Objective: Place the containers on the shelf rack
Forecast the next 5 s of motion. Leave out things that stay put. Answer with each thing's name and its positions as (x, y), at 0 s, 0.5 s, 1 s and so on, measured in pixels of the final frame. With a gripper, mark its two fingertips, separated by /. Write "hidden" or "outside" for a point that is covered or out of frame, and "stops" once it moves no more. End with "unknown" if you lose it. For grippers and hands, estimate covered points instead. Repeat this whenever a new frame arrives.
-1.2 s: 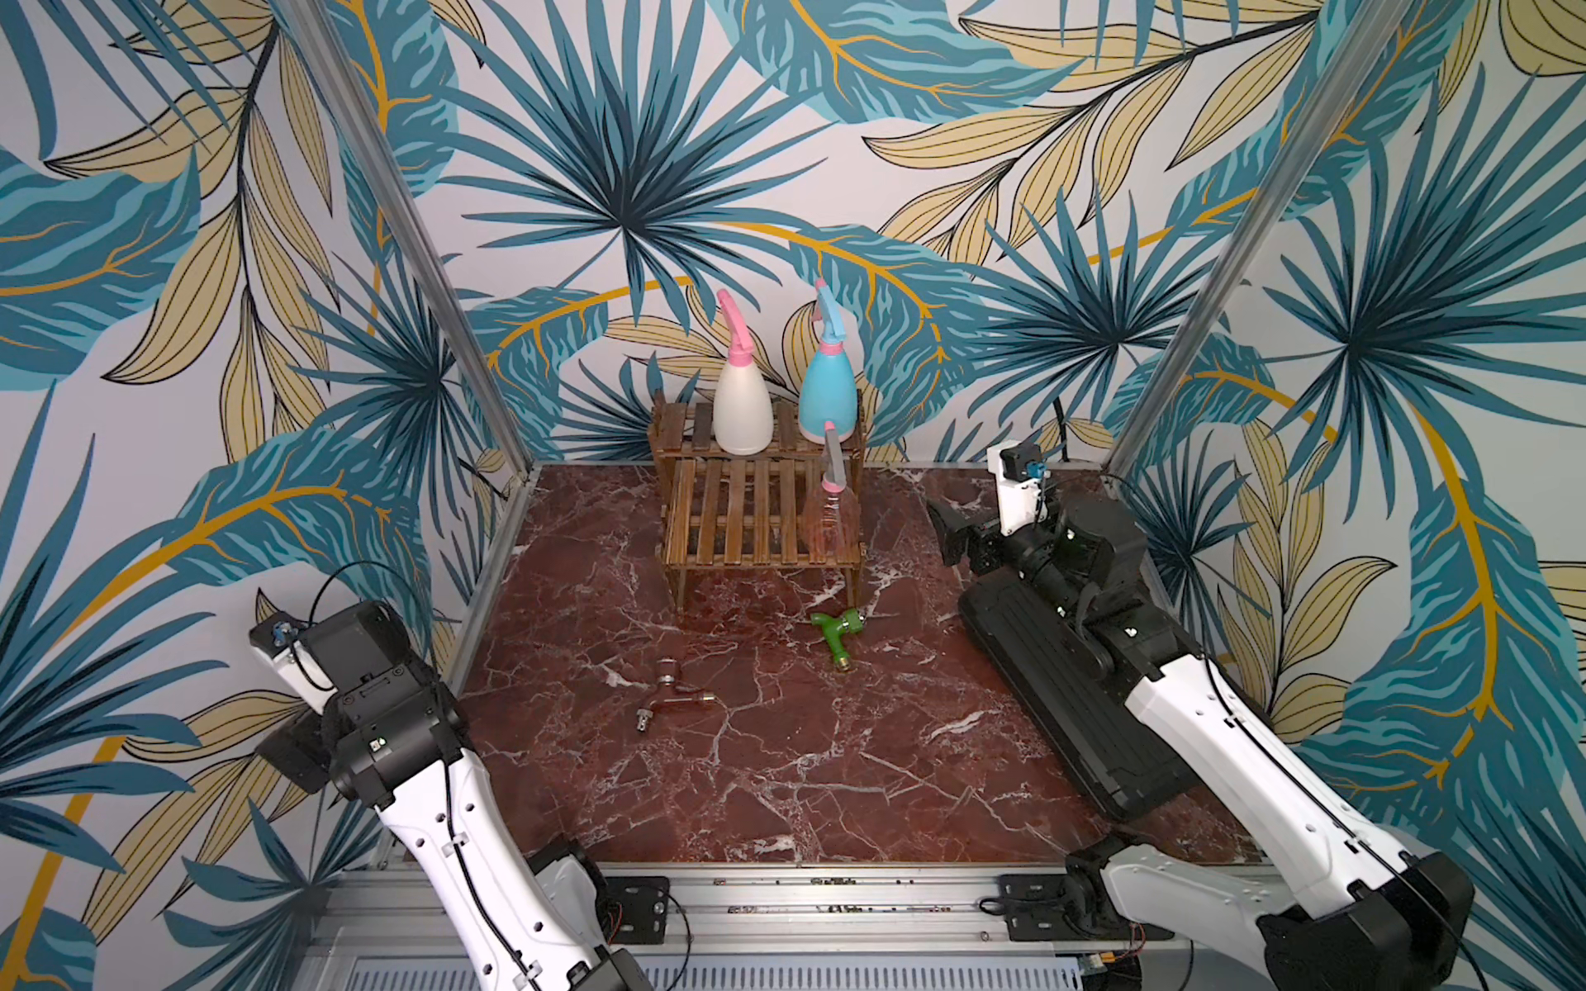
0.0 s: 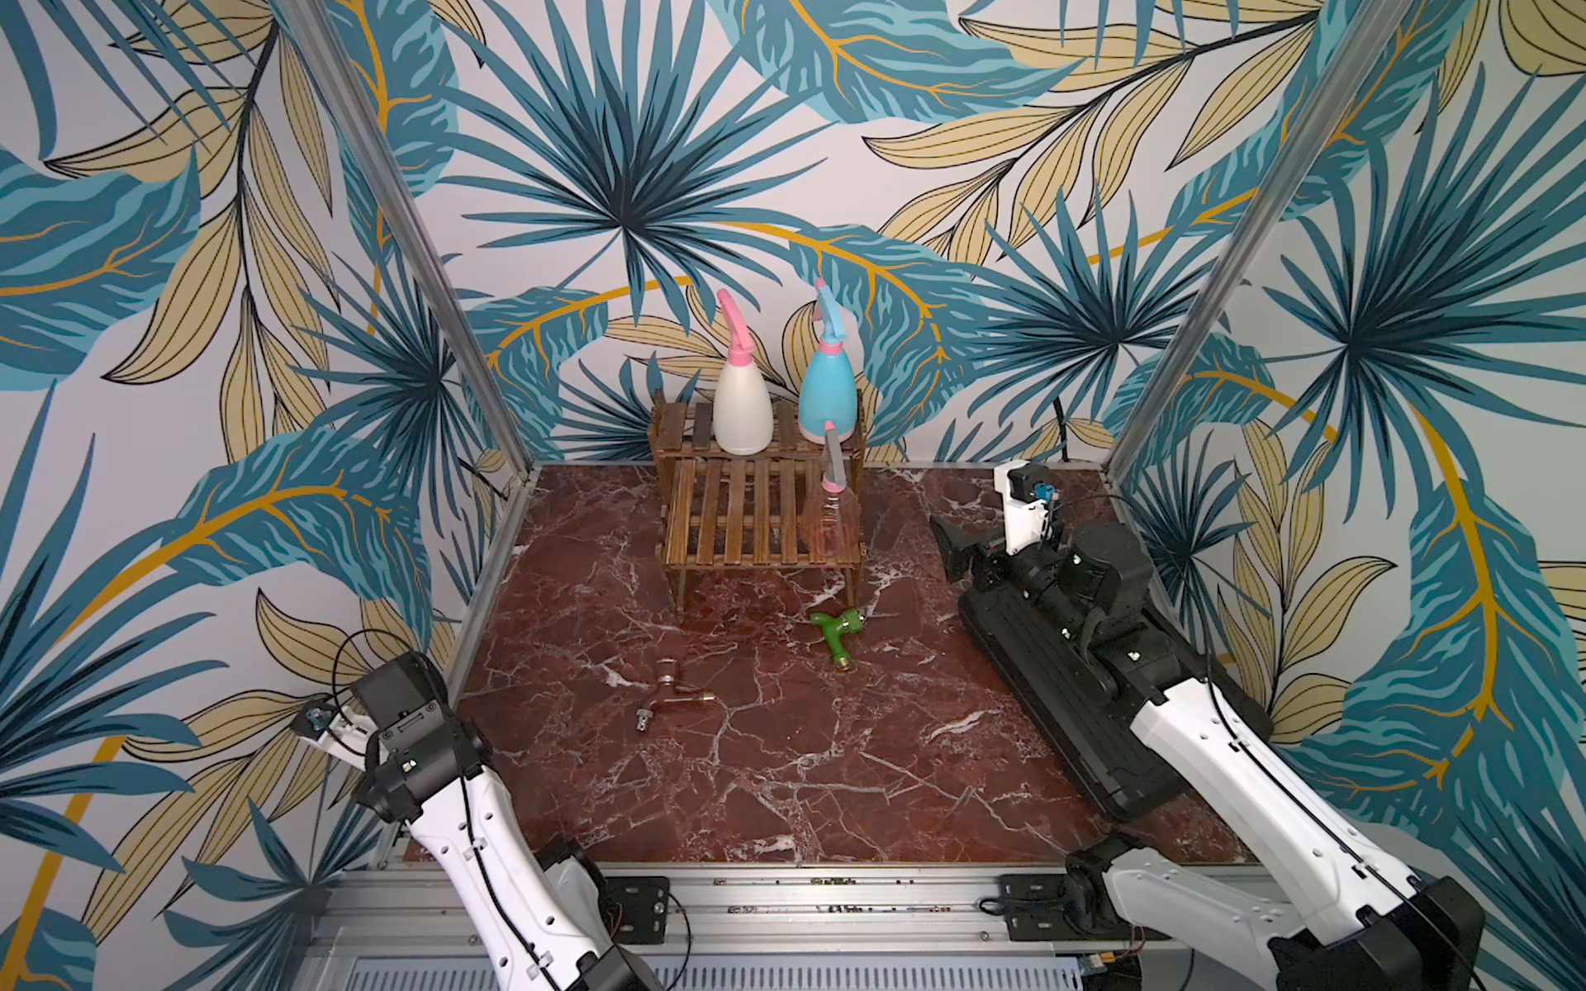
smoky transparent squeeze bottle with black spout: (396, 768) (446, 735) (559, 655) (698, 611) (746, 608) (753, 594) (751, 563) (741, 542) (729, 523) (716, 504) (714, 500)
robot's left gripper: (382, 791)/(406, 754) (414, 763)/(430, 742) (514, 628)/(533, 613) (679, 561)/(698, 553) (710, 546)/(728, 537) (714, 535)/(733, 528) (707, 544)/(765, 530) (667, 527)/(742, 529) (602, 543)/(684, 560) (616, 564)/(692, 585) (618, 566)/(693, 587)
robot's right gripper: (934, 517)/(997, 492) (935, 516)/(999, 492) (937, 502)/(1001, 469) (800, 572)/(851, 507) (754, 598)/(796, 549) (736, 629)/(778, 574) (740, 617)/(775, 577) (730, 597)/(767, 562) (717, 548)/(754, 517) (705, 536)/(742, 506) (703, 529)/(738, 501)

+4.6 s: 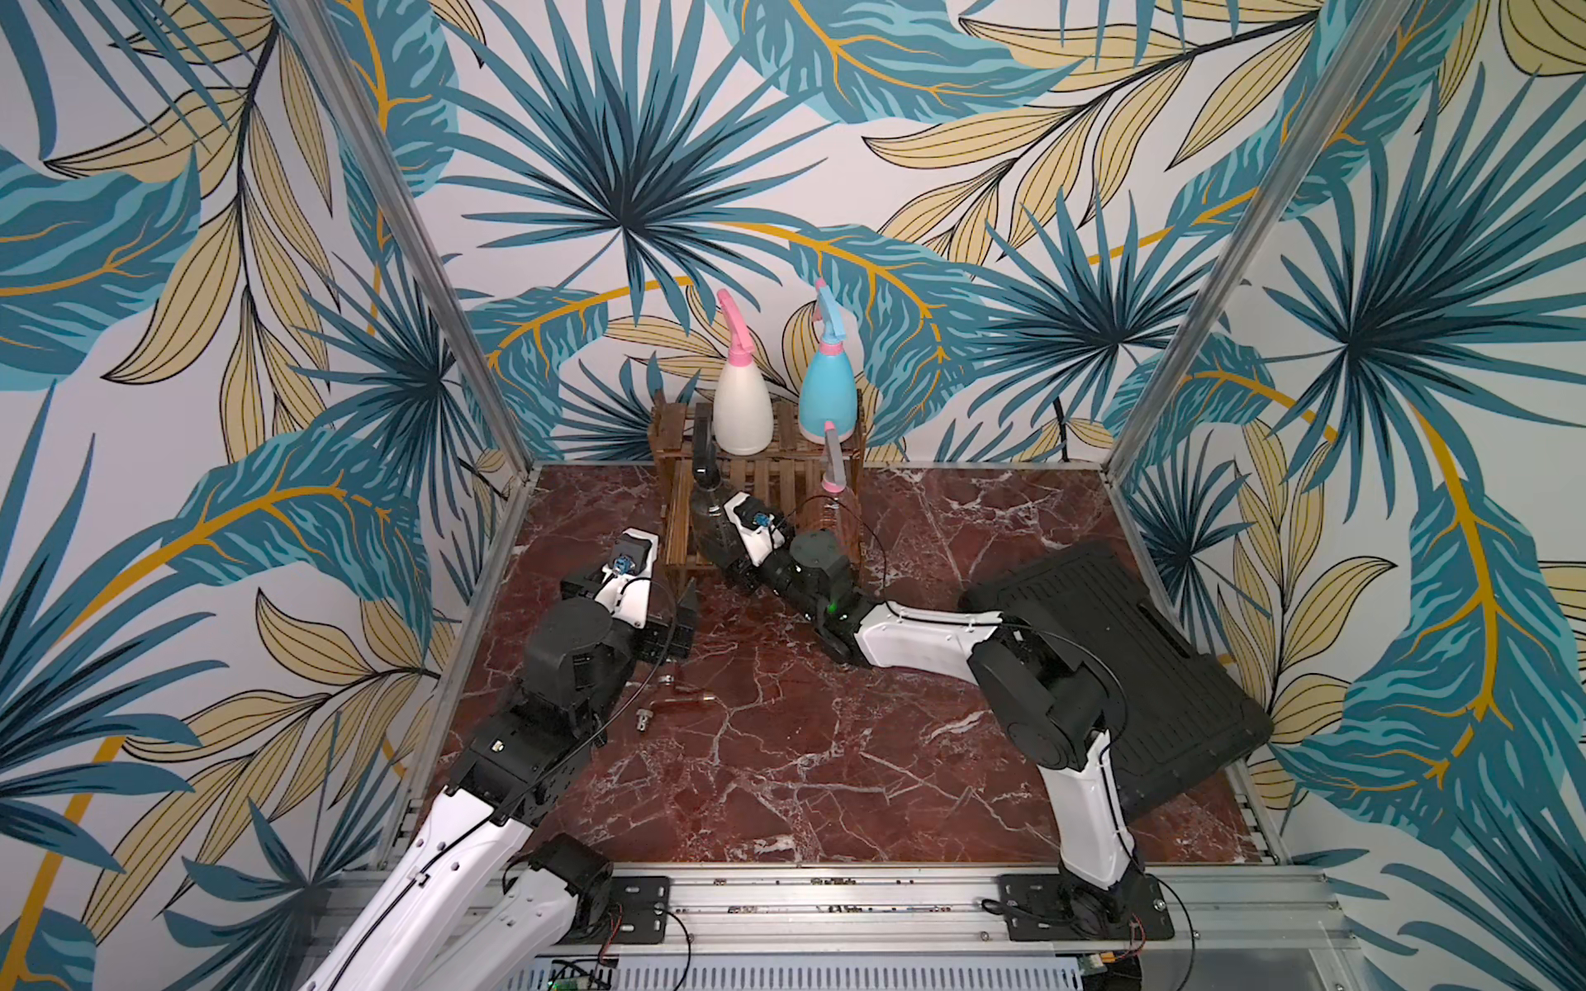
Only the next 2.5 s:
robot's left gripper: (616, 562)/(691, 584) (618, 565)/(693, 585) (619, 567)/(694, 586) (621, 568)/(696, 587) (613, 564)/(689, 576) (560, 617)/(627, 603)
robot's right gripper: (705, 537)/(740, 507) (702, 529)/(738, 500) (699, 541)/(744, 503) (700, 551)/(746, 506) (783, 599)/(833, 546) (985, 556)/(1052, 551)

